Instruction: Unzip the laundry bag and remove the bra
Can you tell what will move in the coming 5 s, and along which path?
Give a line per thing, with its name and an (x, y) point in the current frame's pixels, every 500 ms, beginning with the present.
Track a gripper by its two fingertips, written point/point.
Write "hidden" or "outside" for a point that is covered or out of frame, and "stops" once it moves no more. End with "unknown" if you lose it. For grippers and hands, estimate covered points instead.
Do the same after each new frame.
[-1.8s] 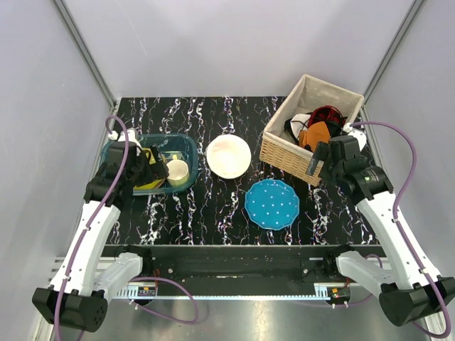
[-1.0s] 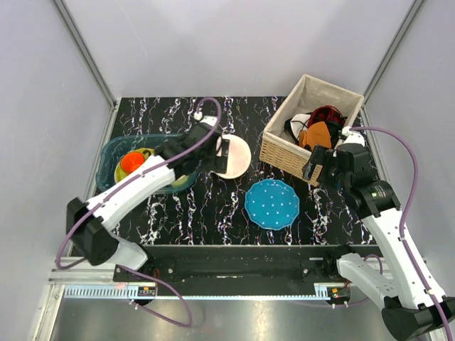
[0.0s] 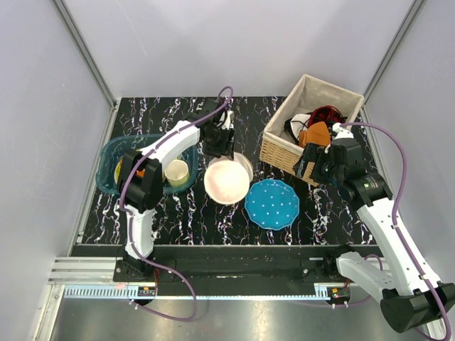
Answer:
round white mesh laundry bag: (228, 178) (227, 184) (227, 189) (226, 179) (225, 177) (230, 179) (236, 180) (232, 177) (229, 175) (229, 175) (226, 178)
robot's left gripper: (220, 157)/(232, 158) (209, 154)/(232, 158) (222, 174)/(247, 174) (232, 176)/(232, 176) (204, 160)/(204, 160) (220, 170)/(220, 170) (220, 164)/(220, 164) (207, 164)/(230, 168) (225, 188)/(246, 198) (237, 189)/(237, 189) (219, 178)/(219, 178)
robot's right gripper: (295, 167)/(319, 172) (291, 169)/(314, 175) (286, 172)/(307, 177) (284, 177)/(305, 182) (271, 167)/(289, 173) (248, 172)/(264, 177) (256, 180)/(256, 180) (251, 172)/(251, 172) (245, 169)/(245, 169) (239, 159)/(250, 173) (253, 162)/(270, 170)

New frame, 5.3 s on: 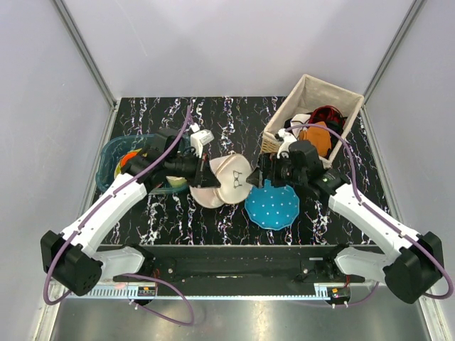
round white mesh laundry bag: (221, 181) (223, 181) (229, 173) (240, 168) (236, 168) (232, 168) (228, 169) (229, 171) (229, 171) (231, 172) (237, 174)
robot's left gripper: (220, 184)/(220, 184) (221, 184)/(221, 184) (215, 168)/(223, 172) (208, 183)/(223, 174) (220, 186)/(229, 170) (230, 167)/(230, 167) (224, 167)/(224, 167) (224, 168)/(224, 168) (224, 167)/(224, 167) (223, 163)/(223, 163) (210, 156)/(227, 145)
robot's right gripper: (248, 179)/(267, 176) (239, 177)/(246, 172) (243, 169)/(243, 169) (245, 166)/(245, 166) (244, 168)/(244, 168) (246, 166)/(254, 175) (254, 183)/(269, 182) (237, 190)/(249, 185) (241, 184)/(241, 184) (253, 182)/(253, 182) (239, 187)/(239, 187)

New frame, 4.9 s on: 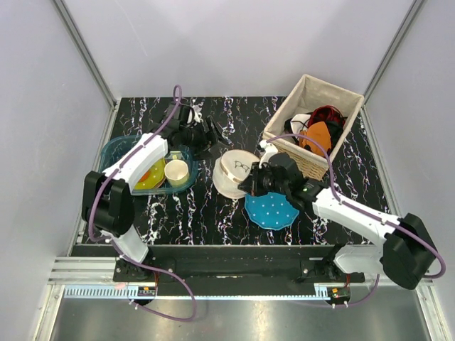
robot's left gripper: (214, 156)/(229, 146) (207, 179)/(223, 168) (230, 175)/(230, 175) (219, 165)/(219, 165) (207, 157)/(225, 146) (218, 181)/(228, 174) (215, 162)/(215, 162) (212, 161)/(231, 150) (230, 180)/(231, 179) (227, 163)/(228, 162) (215, 176)/(233, 166)
robot's right gripper: (240, 186)/(240, 186) (237, 189)/(237, 189) (238, 189)/(238, 189) (250, 193)/(250, 193) (234, 190)/(234, 190) (232, 191)/(232, 191) (247, 190)/(247, 190) (235, 194)/(235, 194) (232, 194)/(232, 194) (246, 193)/(246, 193) (239, 195)/(239, 195)

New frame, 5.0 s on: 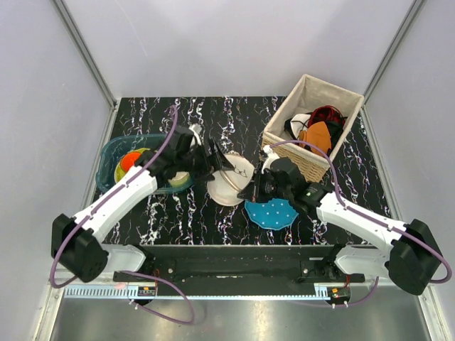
robot's left gripper: (215, 177)/(233, 167) (228, 175)/(228, 175) (226, 161)/(228, 161) (218, 181)/(237, 172) (228, 170)/(228, 170) (223, 166)/(223, 166) (222, 172)/(222, 172) (230, 182)/(230, 182) (216, 176)/(234, 173) (202, 170)/(219, 165) (216, 177)/(216, 177)
robot's right gripper: (239, 195)/(239, 195) (243, 197)/(243, 197) (246, 194)/(246, 194) (244, 200)/(244, 200) (245, 196)/(245, 196) (249, 195)/(259, 195) (246, 185)/(262, 183) (243, 186)/(261, 184) (237, 177)/(254, 175) (223, 179)/(239, 177) (234, 183)/(235, 183)

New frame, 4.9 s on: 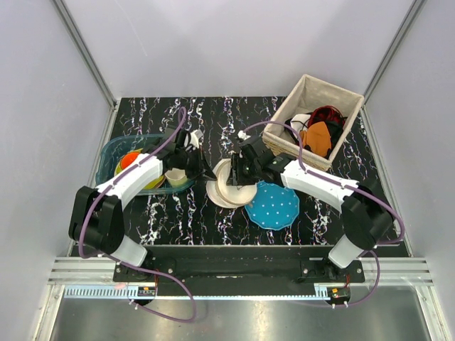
round white mesh laundry bag: (232, 183) (232, 183) (232, 184) (235, 183) (238, 183) (247, 189) stops
pale green bra: hidden hidden hidden hidden (239, 180) (232, 181) (230, 182) (230, 184) (230, 183) (236, 183) (251, 171)
robot's left gripper: (216, 178)/(216, 178) (221, 176)/(221, 176) (228, 177)/(228, 177) (228, 178)/(228, 178) (221, 174)/(221, 174) (219, 178)/(219, 178) (215, 185)/(215, 185) (215, 185)/(215, 185) (215, 185)/(215, 185) stops
robot's right gripper: (229, 183)/(235, 182) (231, 177)/(244, 178) (229, 172)/(244, 173) (246, 175)/(247, 175) (266, 176)/(266, 176) (271, 186)/(290, 186) (233, 184)/(240, 183) (220, 182)/(235, 180) (232, 183)/(232, 183) (242, 167)/(242, 167) (253, 113)/(253, 113)

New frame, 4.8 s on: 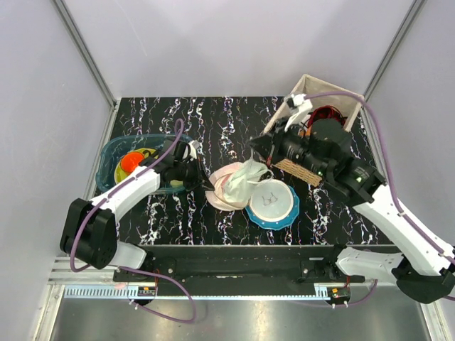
round white mesh laundry bag: (250, 192) (250, 192) (250, 192) (250, 192) (250, 192) (250, 192) (250, 192) (250, 192) (250, 195) (245, 189) (230, 168)
pale green bra: (242, 181) (269, 149) (296, 116) (304, 124) (298, 133) (299, 136) (301, 137) stops
robot's right gripper: (248, 141)/(248, 141) (285, 58)/(285, 58) (328, 44)/(328, 44) (335, 66)/(340, 70) (307, 101)/(327, 111) (295, 137)/(295, 137) (301, 126)/(317, 133) (241, 157)/(260, 154) (229, 189)/(230, 189) (232, 187)/(236, 186) (226, 174)/(226, 174)

